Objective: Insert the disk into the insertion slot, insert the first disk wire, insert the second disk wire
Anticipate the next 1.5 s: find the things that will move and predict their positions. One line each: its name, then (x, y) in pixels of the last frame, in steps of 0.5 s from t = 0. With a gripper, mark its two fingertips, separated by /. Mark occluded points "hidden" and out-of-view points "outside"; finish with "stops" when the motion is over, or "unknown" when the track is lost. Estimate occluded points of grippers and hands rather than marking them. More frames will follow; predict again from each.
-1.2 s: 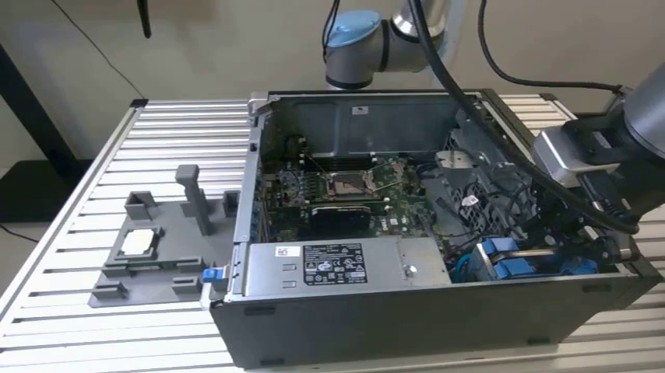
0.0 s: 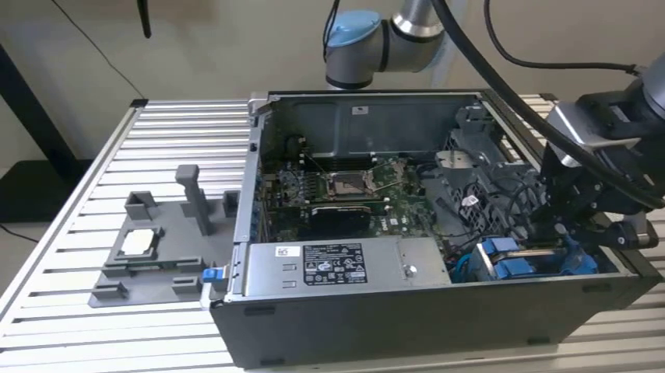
gripper: (539, 221)/(544, 232) (542, 225)/(548, 236) (549, 213)/(556, 224) (557, 202)/(564, 213)

